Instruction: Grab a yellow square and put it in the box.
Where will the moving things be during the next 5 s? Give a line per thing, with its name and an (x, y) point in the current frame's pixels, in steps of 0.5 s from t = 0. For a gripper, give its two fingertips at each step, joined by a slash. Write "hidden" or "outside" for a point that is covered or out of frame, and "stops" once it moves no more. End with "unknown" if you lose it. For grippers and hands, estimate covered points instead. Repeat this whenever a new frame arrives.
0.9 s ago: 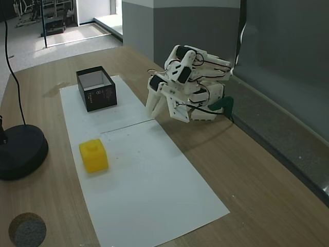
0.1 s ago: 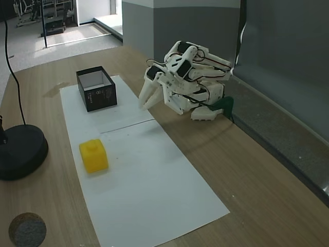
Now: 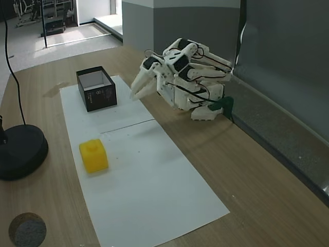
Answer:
yellow block: (94, 156) (94, 156) (94, 156) (94, 156) (100, 155) (94, 147) (76, 75) (88, 55) (93, 77) (93, 84) (93, 84)
gripper: (132, 99)/(131, 99) (134, 86)/(123, 71) (118, 123)/(84, 132) (109, 139)/(77, 152) (107, 144)/(93, 149) (106, 143)/(92, 148) (75, 65)/(63, 60) (98, 52)/(89, 48) (102, 73)/(93, 71) (92, 66)/(87, 64) (104, 29)/(104, 29)

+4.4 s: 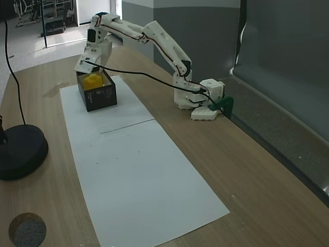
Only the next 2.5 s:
gripper: (99, 73)/(87, 69) (89, 31)/(89, 31) (132, 43)/(132, 43) (133, 56)/(133, 56) (119, 78)/(119, 78) (124, 104)/(124, 104)

